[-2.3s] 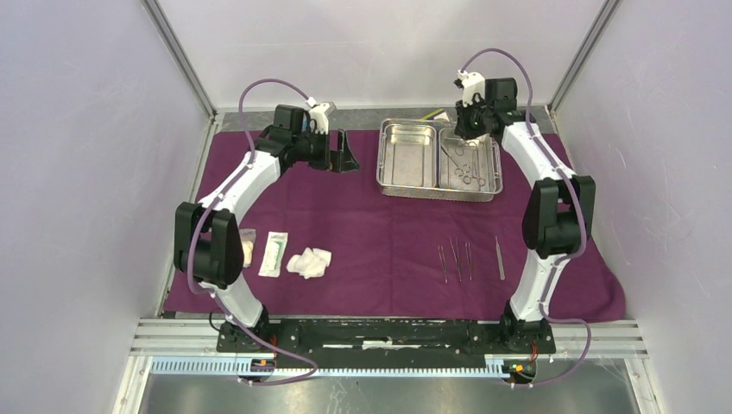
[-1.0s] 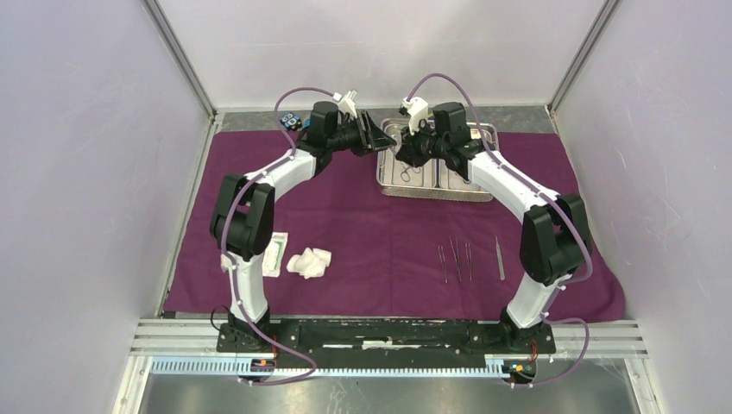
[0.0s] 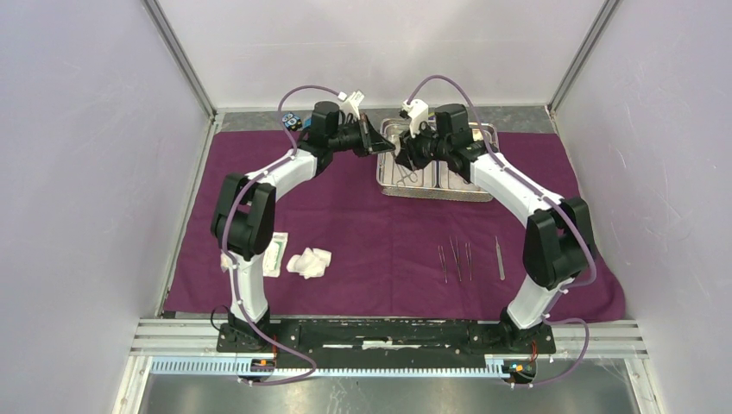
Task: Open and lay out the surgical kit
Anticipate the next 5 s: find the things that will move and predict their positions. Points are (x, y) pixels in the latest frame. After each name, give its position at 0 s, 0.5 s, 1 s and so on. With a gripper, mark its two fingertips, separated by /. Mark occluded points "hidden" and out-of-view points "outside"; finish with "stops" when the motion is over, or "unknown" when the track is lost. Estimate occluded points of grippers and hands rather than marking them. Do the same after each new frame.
slender steel ring-handled forceps: (400, 165) (391, 184) (392, 198) (395, 207) (394, 204) (390, 193) (387, 184) (386, 182) (384, 183) (377, 202) (368, 251)
robot's left gripper: (395, 147)/(395, 147) (392, 158)/(392, 158) (395, 183)/(395, 183) (397, 186)/(397, 186) (397, 190)/(397, 190) (373, 159)/(392, 168) (378, 169)/(393, 172) (389, 169)/(394, 170) (392, 168)/(394, 168) (380, 188)/(382, 189) (371, 240)/(374, 240)
robot's right gripper: (396, 159)/(402, 155) (399, 178)/(407, 165) (397, 214)/(399, 202) (397, 223)/(397, 215) (401, 227)/(401, 227) (391, 204)/(391, 204) (389, 197)/(389, 197) (388, 196)/(388, 196) (388, 196)/(388, 196) (399, 191)/(407, 184) (443, 180)/(454, 172)

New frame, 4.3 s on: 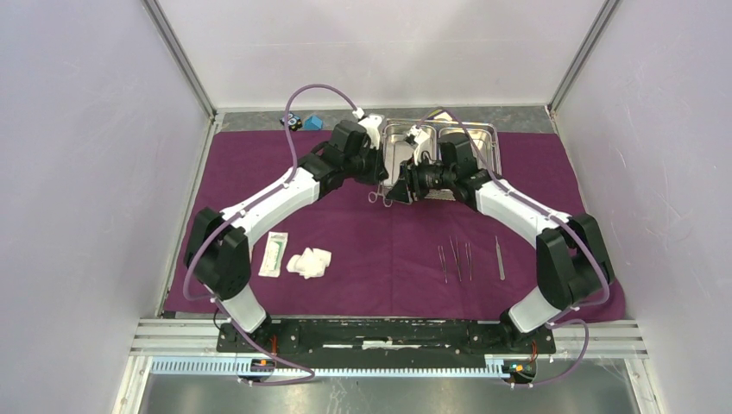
slender steel ring-handled forceps: (380, 186) (371, 235) (373, 261) (396, 261) (410, 261) stops
robot's left gripper: (386, 175)/(388, 175) (376, 219)/(378, 220) (376, 250)/(378, 249) (407, 244)/(409, 244) (412, 254)/(414, 254) (411, 252)/(413, 252) stops
robot's right gripper: (387, 196)/(394, 189) (437, 173)/(447, 166) (454, 180)/(468, 170) (468, 180)/(482, 171) (477, 179)/(493, 171) (477, 182)/(492, 174) stops

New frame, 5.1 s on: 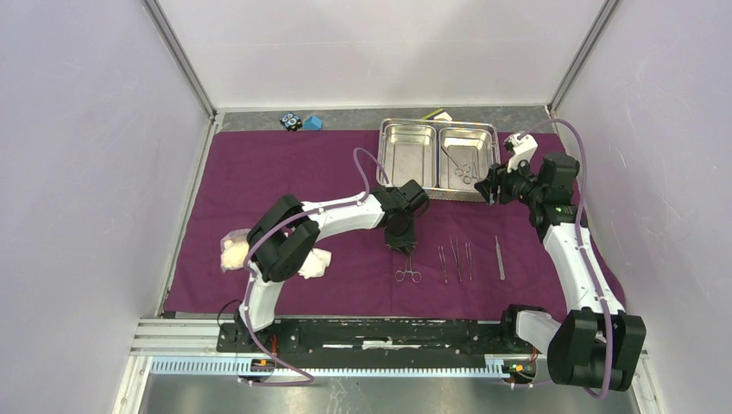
robot's left gripper: (405, 251)/(411, 251) (395, 243)/(414, 243) (384, 206)/(415, 212) (367, 185)/(398, 189) (365, 187)/(395, 188) (366, 185)/(396, 186) stops
robot's right gripper: (475, 184)/(490, 177) (474, 186)/(489, 179) (462, 163)/(478, 154) (449, 155)/(462, 145) (444, 157)/(454, 148) (444, 155)/(450, 150) (449, 151)/(450, 150) (457, 144)/(457, 144) (457, 152)/(457, 152) (460, 154)/(468, 148) (463, 159)/(471, 153)

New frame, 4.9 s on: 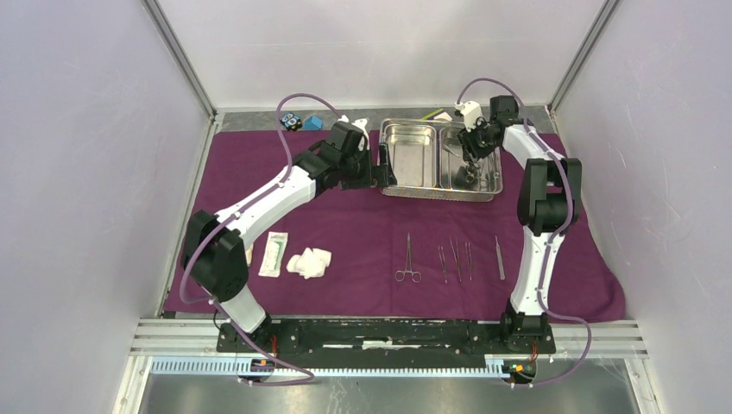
steel surgical scissors: (460, 164) (462, 163) (462, 162) (463, 160) (464, 160) (465, 157) (469, 145) (434, 154) (423, 165) (421, 169) (418, 172)
robot's left gripper: (367, 184)/(395, 182) (366, 185)/(394, 182) (366, 186)/(394, 182) (366, 186)/(394, 183) (367, 186)/(394, 181) (366, 186)/(393, 181) (366, 181)/(394, 177) (385, 165)/(408, 163) (398, 160)/(418, 156) (405, 158)/(415, 155) (413, 156)/(414, 156)
robot's right gripper: (464, 158)/(472, 152) (462, 160)/(468, 155) (466, 162)/(471, 157) (468, 161)/(470, 159) (470, 160)/(470, 160) (472, 154)/(472, 154) (471, 143)/(471, 143) (435, 151)/(435, 151) (420, 162)/(420, 162) stops

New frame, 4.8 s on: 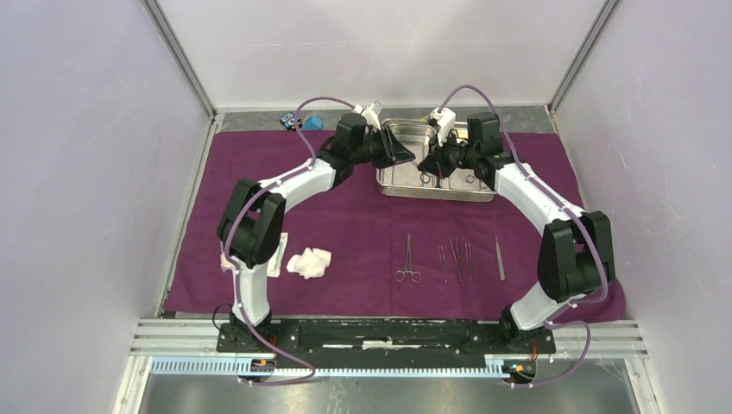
steel surgical scissors: (421, 169) (413, 178) (405, 186) (401, 198) (399, 194) (394, 176) (393, 171) stops
robot's left gripper: (410, 158)/(414, 156) (414, 159)/(414, 159) (407, 170)/(407, 170) (403, 185)/(403, 185) (401, 181)/(402, 185) (380, 152)/(397, 158) (387, 154)/(401, 157) stops
robot's right gripper: (419, 166)/(419, 166) (417, 173)/(423, 166) (410, 194)/(414, 178) (402, 212)/(401, 203) (400, 206)/(400, 206) (394, 187)/(394, 187) stops

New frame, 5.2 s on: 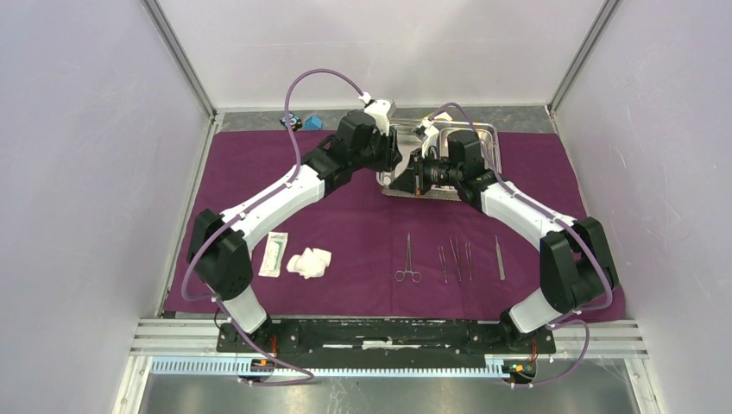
steel surgical scissors: (391, 170) (391, 170) (391, 170) (389, 174) (381, 196) (375, 238) (378, 248) (381, 258) (384, 267) stops
robot's left gripper: (391, 154)/(400, 156) (394, 156)/(400, 157) (396, 157)/(399, 158) (396, 157)/(399, 158) (382, 179)/(384, 180) (378, 229)/(380, 230) (384, 248)/(386, 248) (383, 254)/(385, 253) stops
robot's right gripper: (391, 185)/(391, 185) (391, 186)/(391, 186) (392, 186)/(392, 186) (390, 186)/(392, 185) (411, 178)/(420, 171) (445, 188)/(455, 181) (458, 190)/(471, 179) (456, 196)/(469, 185) stops

